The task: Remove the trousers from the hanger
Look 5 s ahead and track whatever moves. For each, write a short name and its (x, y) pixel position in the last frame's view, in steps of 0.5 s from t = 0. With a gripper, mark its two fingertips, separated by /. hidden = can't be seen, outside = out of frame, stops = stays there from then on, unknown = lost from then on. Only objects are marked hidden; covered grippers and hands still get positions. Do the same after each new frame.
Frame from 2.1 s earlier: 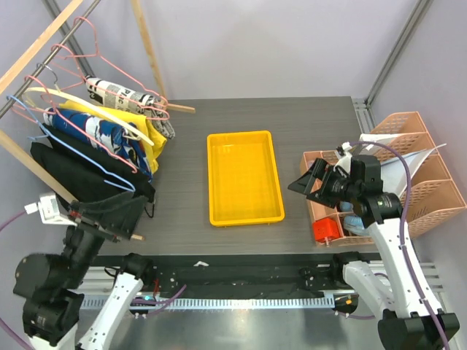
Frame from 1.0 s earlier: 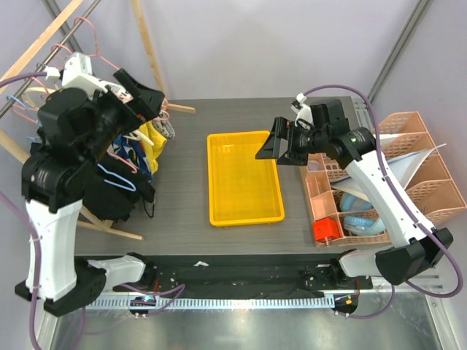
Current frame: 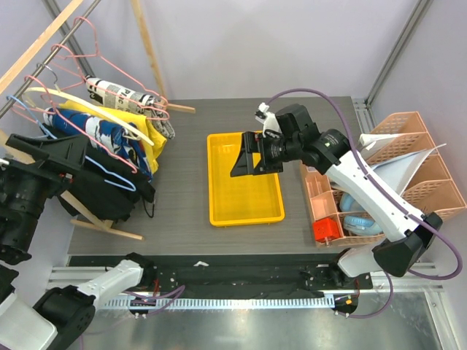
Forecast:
light blue wire hanger: (74, 152) (74, 152) (74, 152) (73, 153) (72, 154) (71, 152) (65, 147) (58, 149) (53, 156) (55, 167) (59, 165)
robot's left gripper: (71, 150)/(87, 133) (87, 157)/(103, 138) (94, 170)/(108, 154) (90, 179)/(100, 168) (85, 166)/(98, 155) (86, 154)/(86, 154) (77, 149)/(77, 149) (69, 155)/(69, 155) (64, 161)/(64, 161) (67, 173)/(67, 173) (74, 167)/(74, 167)
robot's right gripper: (232, 174)/(253, 173) (233, 180)/(255, 180) (234, 180)/(255, 179) (236, 183)/(257, 182) (237, 185)/(259, 184) (239, 186)/(261, 185) (240, 187)/(261, 186) (239, 187)/(260, 187) (237, 187)/(258, 187) (207, 169)/(229, 167) (183, 164)/(204, 160)

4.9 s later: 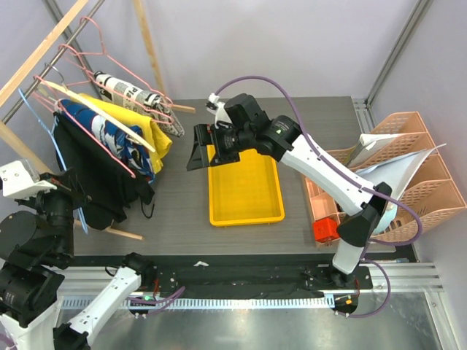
black trousers: (91, 179) (91, 182) (93, 184) (85, 184) (92, 187) (92, 187) (92, 187) (86, 175) (79, 164) (73, 159) (75, 171)
light blue wire hanger: (59, 164) (58, 166) (61, 168) (73, 159) (77, 158) (79, 155) (80, 155) (79, 147) (78, 141) (74, 136) (54, 155)
robot's left gripper: (74, 167)/(74, 167) (74, 169)/(74, 169) (74, 172)/(74, 172) (85, 182)/(105, 168) (90, 176)/(101, 158) (80, 161)/(82, 148) (80, 150)/(81, 138) (82, 137)/(82, 137) (84, 136)/(84, 136) (86, 131)/(86, 131) (61, 145)/(61, 145)
robot's right gripper: (189, 169)/(211, 165) (127, 118)/(139, 117) (104, 163)/(118, 162) (137, 148)/(153, 142) (154, 161)/(171, 156) (168, 163)/(183, 156) (171, 169)/(187, 160) (177, 170)/(194, 161) (176, 176)/(194, 166) (170, 188)/(189, 180) (171, 190)/(190, 180)

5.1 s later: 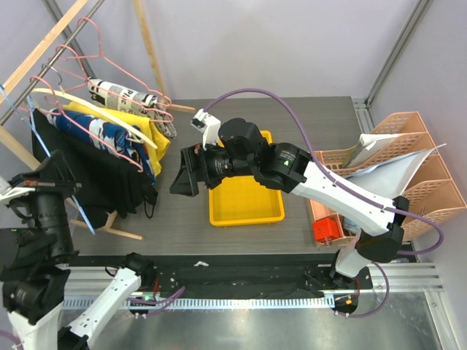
black trousers: (76, 174) (103, 204) (121, 215) (126, 211) (128, 211) (133, 206) (133, 206) (133, 204) (131, 204) (130, 207) (129, 211)
light blue wire hanger: (51, 158) (70, 186) (80, 193) (85, 189) (92, 187) (88, 191) (88, 191) (88, 190) (85, 188) (82, 189) (78, 189)
robot's left gripper: (60, 149)/(60, 149) (82, 182)/(82, 182) (94, 186)/(94, 186) (94, 180)/(94, 180) (104, 178)/(104, 178) (94, 183)/(94, 183) (94, 183)/(94, 183) (93, 181)/(93, 181) (89, 181)/(89, 181) (87, 180)/(87, 180) (76, 182)/(76, 182)
robot's right gripper: (172, 190)/(191, 179) (184, 203)/(201, 187) (152, 248)/(169, 216) (119, 247)/(140, 214) (112, 249)/(132, 220) (130, 224)/(138, 215) (125, 226)/(142, 203) (118, 233)/(138, 203) (126, 224)/(142, 204) (130, 206)/(130, 206) (138, 193)/(138, 193)

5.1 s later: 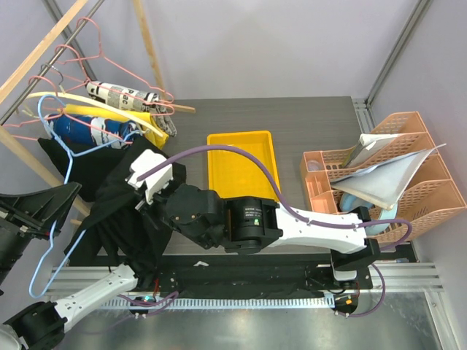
black trousers: (129, 211) (133, 200) (136, 190) (138, 188) (141, 185) (142, 186) (144, 186) (151, 189) (174, 183) (196, 155) (206, 128)
light blue wire hanger: (77, 190) (82, 184) (86, 178) (87, 176) (89, 172) (90, 173) (90, 173) (95, 179) (99, 192) (95, 203) (99, 206)
robot's left gripper: (79, 181)/(79, 181) (90, 173)/(90, 173) (89, 169)/(89, 169) (94, 165)/(94, 165) (93, 164)/(93, 164) (93, 164)/(93, 164) (94, 165)/(94, 165) (97, 168)/(97, 168) (93, 182)/(93, 182) (89, 193)/(89, 193) (91, 200)/(91, 200)
robot's right gripper: (137, 193)/(137, 193) (115, 211)/(117, 208) (115, 237)/(132, 214) (120, 245)/(142, 219) (131, 236)/(155, 213) (128, 234)/(154, 211) (146, 215)/(146, 215) (155, 195)/(156, 195) (220, 153)/(220, 153) (252, 116)/(252, 116) (265, 75)/(265, 75)

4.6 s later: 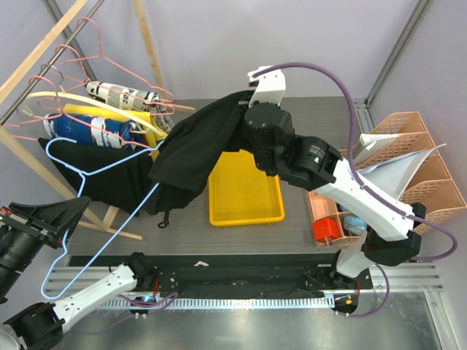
black trousers: (199, 148) (209, 119) (250, 110) (295, 119) (309, 132) (280, 151) (260, 163) (246, 169) (232, 176) (228, 182) (228, 182)
light blue wire hanger: (95, 207) (101, 206) (116, 195) (109, 197) (105, 198) (104, 197) (110, 191) (121, 180) (132, 170) (146, 151) (177, 118)
robot's left gripper: (89, 196)/(89, 196) (91, 199)/(91, 199) (109, 193)/(109, 193) (105, 197)/(105, 197) (94, 200)/(94, 200) (90, 202)/(90, 202) (94, 197)/(94, 197) (110, 181)/(110, 181) (124, 168)/(124, 168) (144, 151)/(144, 151) (175, 117)/(175, 117)
robot's right gripper: (253, 106)/(253, 106) (266, 67)/(266, 67) (304, 69)/(305, 69) (357, 81)/(357, 81) (271, 103)/(271, 103) (259, 113)/(260, 113) (250, 112)/(250, 112) (252, 135)/(252, 135) (242, 136)/(242, 136) (235, 162)/(260, 160) (220, 173)/(240, 163)

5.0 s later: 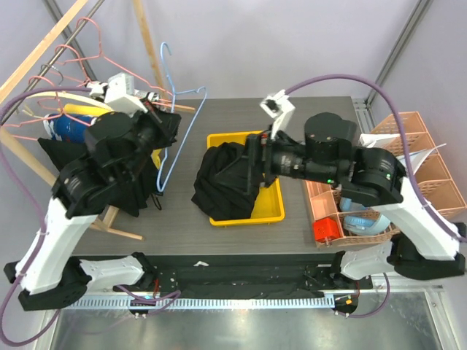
light blue wire hanger: (178, 117) (169, 107) (169, 102) (181, 97) (202, 91) (217, 80) (192, 78) (166, 60) (148, 43) (127, 36) (114, 50)
robot's left gripper: (177, 115)/(177, 115) (169, 102)/(169, 102) (170, 101)/(170, 101) (161, 98)/(161, 98) (151, 113)/(177, 106) (110, 163)/(128, 167) (128, 211)/(144, 216) (147, 219)/(161, 220) (150, 210)/(165, 209) (156, 204)/(170, 202) (161, 176)/(176, 175)
robot's right gripper: (213, 175)/(233, 164) (161, 184)/(184, 172) (156, 171)/(181, 157) (173, 164)/(174, 164) (208, 166)/(209, 165) (259, 135)/(260, 135) (229, 122)/(229, 122) (213, 99)/(214, 99) (190, 73)/(190, 73) (163, 93)/(163, 93) (157, 98)/(157, 98)

